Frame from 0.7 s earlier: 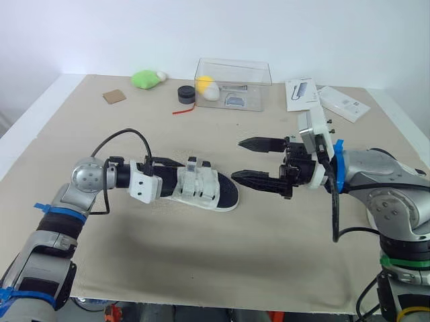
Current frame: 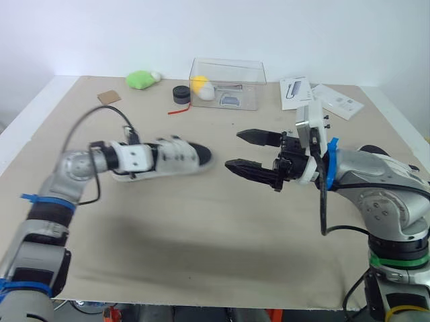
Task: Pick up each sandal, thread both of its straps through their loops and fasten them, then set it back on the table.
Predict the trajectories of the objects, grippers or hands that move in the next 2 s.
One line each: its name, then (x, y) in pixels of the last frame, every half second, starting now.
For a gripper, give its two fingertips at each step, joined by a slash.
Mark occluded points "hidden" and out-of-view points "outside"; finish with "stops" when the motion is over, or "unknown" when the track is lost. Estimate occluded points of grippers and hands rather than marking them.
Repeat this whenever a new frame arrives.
black and white strapped sandal: (162, 160) (79, 140) (83, 148) stops
left gripper: (165, 146)/(168, 158) (85, 125)/(93, 132) (78, 131)/(98, 140) (119, 155)/(137, 170) (143, 169)/(161, 188)
right gripper: (236, 134)/(225, 164) (221, 132)/(206, 159) (219, 134)/(206, 162) (248, 149)/(233, 169) (265, 158)/(249, 174)

